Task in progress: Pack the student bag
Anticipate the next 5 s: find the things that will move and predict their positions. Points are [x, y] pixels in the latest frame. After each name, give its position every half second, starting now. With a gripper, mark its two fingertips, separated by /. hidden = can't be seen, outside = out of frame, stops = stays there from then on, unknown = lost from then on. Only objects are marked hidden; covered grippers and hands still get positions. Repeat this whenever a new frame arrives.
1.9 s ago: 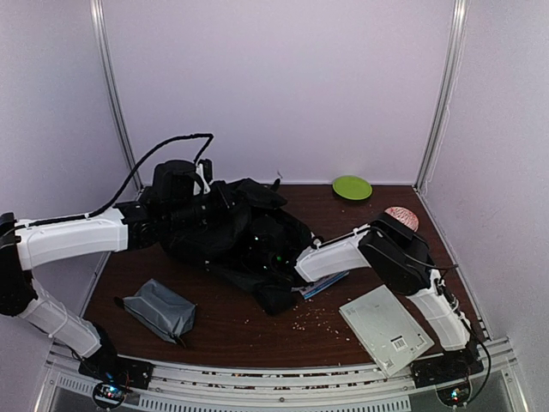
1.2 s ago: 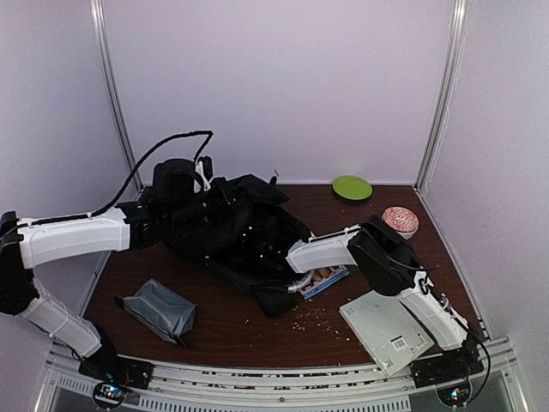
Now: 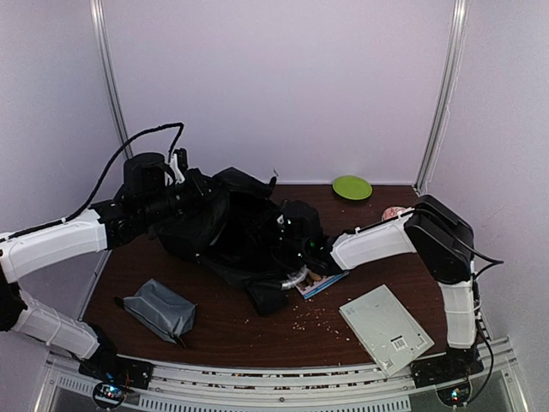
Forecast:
black backpack: [229, 237] [231, 239] [227, 235] [222, 231] [216, 226] [211, 221] [200, 233] [195, 233] [194, 235] stops
left gripper: [215, 182]/[216, 186] [221, 186]/[222, 191] [226, 184]/[227, 189] [220, 179]/[221, 183] [205, 171]/[206, 176] [191, 163]/[192, 168] [182, 178]/[182, 182] [174, 184]/[174, 188] [172, 187]/[172, 192] [171, 191]/[171, 195] [169, 194]/[170, 198]
right gripper: [246, 232]/[249, 227] [232, 225]/[234, 221] [222, 221]/[225, 216] [227, 214]/[231, 209] [243, 206]/[248, 200] [259, 198]/[266, 191] [286, 275]/[291, 267] [199, 319]/[204, 307] [187, 327]/[192, 314] [181, 333]/[184, 320] [174, 339]/[176, 326]

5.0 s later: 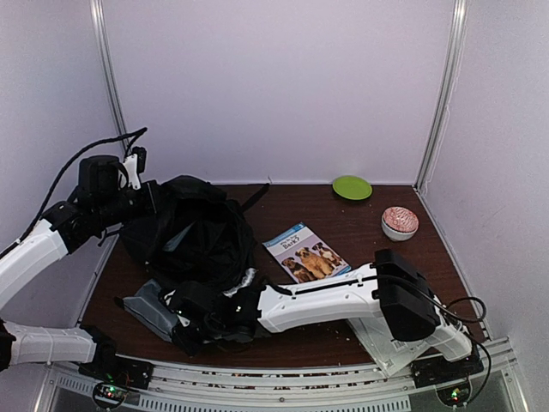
black backpack: [191, 239] [192, 239] [193, 241] [194, 244] [192, 247] [192, 248] [191, 249] [191, 250] [199, 255] [209, 258] [219, 257]
grey zip pouch: [160, 310] [181, 326] [260, 352] [300, 319] [302, 315] [302, 314] [303, 312] [304, 304] [243, 278] [222, 263] hidden
left gripper: [169, 194]/[170, 198] [170, 193]/[171, 198] [175, 193]/[176, 197] [176, 204]/[177, 208] [174, 215]/[175, 219] [175, 219]/[176, 223] [174, 221]/[175, 225] [173, 221]/[174, 225] [176, 219]/[177, 223] [188, 214]/[189, 219] [205, 210]/[205, 215]
right gripper: [173, 340]/[175, 326] [212, 337]/[213, 332] [286, 316]/[289, 312] [318, 285]/[321, 281] [320, 287]/[323, 277] [302, 300]/[309, 291] [298, 304]/[304, 298] [301, 294]/[305, 291] [242, 267]/[246, 264] [222, 252]/[225, 249] [219, 247]/[222, 244]

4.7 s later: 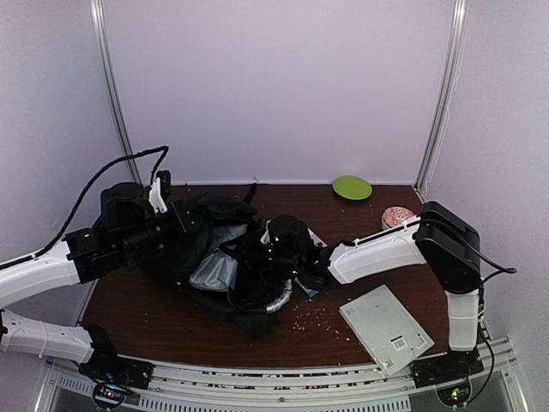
black backpack: [214, 259] [223, 256] [225, 248] [226, 241] [228, 243] [224, 242] [221, 240] [222, 241] [223, 243] [220, 242] [217, 240]
grey zip pouch: [220, 258] hidden hidden hidden hidden hidden hidden hidden [213, 238] [214, 235] [213, 231]
left gripper: [196, 212]/[196, 216] [213, 209]/[213, 213] [223, 200]/[224, 205] [234, 192]/[234, 197] [228, 193]/[229, 197] [207, 187]/[208, 191] [192, 181]/[194, 186] [195, 183]/[197, 187] [199, 185]/[200, 190] [193, 184]/[194, 188] [186, 182]/[188, 187]
right gripper: [219, 247]/[222, 244] [219, 247]/[221, 244] [215, 242]/[217, 239] [211, 237]/[214, 234] [213, 238]/[216, 235] [218, 236]/[220, 233] [224, 232]/[226, 229] [220, 233]/[223, 230] [216, 234]/[219, 231] [215, 226]/[218, 223] [213, 217]/[217, 213]

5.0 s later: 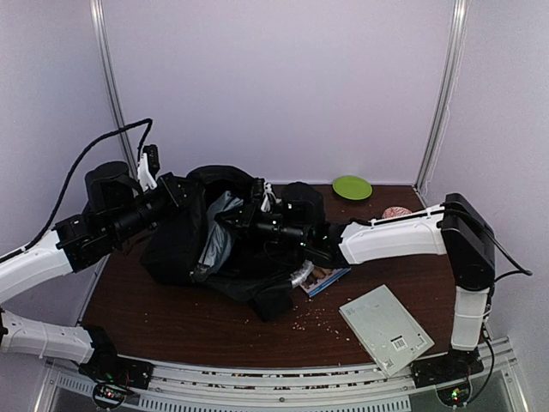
black backpack: [218, 241] [214, 236] [218, 242] [217, 247] [216, 249] [218, 251] [214, 252] [209, 253] [209, 252] [208, 250] [203, 253]
grey zip pouch: [214, 232] [204, 230] [208, 245] [216, 245] [221, 249] [221, 253] [226, 256] [231, 258] [232, 253] [222, 245] [254, 259]
left gripper: [186, 183]/[188, 187] [191, 181]/[192, 185] [202, 187]/[204, 191] [196, 195]/[198, 199] [196, 203]/[197, 207] [196, 205]/[198, 209] [182, 208]/[183, 213] [167, 212]/[169, 216] [161, 215]/[163, 219] [170, 210]/[172, 214] [165, 213]/[166, 218]
right gripper: [214, 218]/[218, 215] [205, 215]/[208, 212] [208, 237]/[211, 233] [221, 239]/[224, 235] [223, 242]/[227, 238] [221, 247]/[224, 244] [226, 254]/[229, 251] [232, 262]/[235, 259] [232, 258]/[236, 255] [222, 248]/[226, 245] [254, 262]/[258, 260]

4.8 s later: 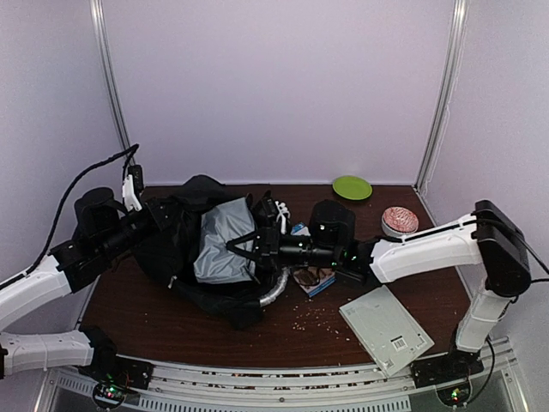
black backpack: [206, 250] [198, 260] [191, 265] [194, 265] stops
grey zip pouch: [226, 243] [315, 292] [288, 305] [271, 312] [277, 313] stops
dog picture book: [306, 256] [306, 256] [299, 253] [299, 253] [299, 253] [299, 253] [299, 254] [298, 254] [300, 258] [311, 266] [311, 267]
left gripper: [170, 209]/[172, 214] [154, 221]/[155, 226] [147, 232]/[148, 236] [154, 231]/[155, 236] [164, 230]/[165, 234] [169, 231]/[170, 236] [166, 233]/[167, 237] stops
right gripper: [226, 245]/[229, 243] [314, 297]/[318, 295] [287, 311]/[290, 308] [280, 314]/[284, 310] [325, 295]/[333, 286] [353, 280]/[359, 272] [327, 264]/[333, 258] [326, 270]/[330, 263] [328, 275]/[332, 268] [337, 280]/[341, 273] [331, 270]/[335, 263]

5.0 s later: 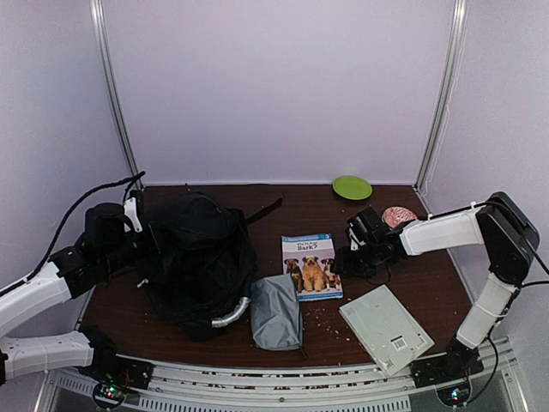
black backpack: [197, 263] [197, 263] [197, 263] [201, 260] [203, 256] [202, 248] [203, 248] [205, 257] [201, 255] [197, 250] [196, 250]
left gripper: [167, 236]/[168, 240] [170, 237]/[171, 241] [170, 237]/[171, 241] [198, 225]/[199, 234] [253, 217]/[249, 222] [274, 197]/[269, 202] [293, 187]/[286, 196] [321, 235]/[314, 240] [304, 235]/[299, 243] [303, 237]/[298, 244] [306, 240]/[300, 247]
right gripper: [330, 270]/[335, 262] [330, 270]/[334, 262] [338, 271]/[343, 264] [342, 268]/[347, 262] [343, 265]/[348, 259] [337, 264]/[343, 258] [345, 268]/[351, 262] [353, 270]/[359, 264] [346, 272]/[352, 266] [328, 266]/[334, 260] [323, 265]/[329, 259]

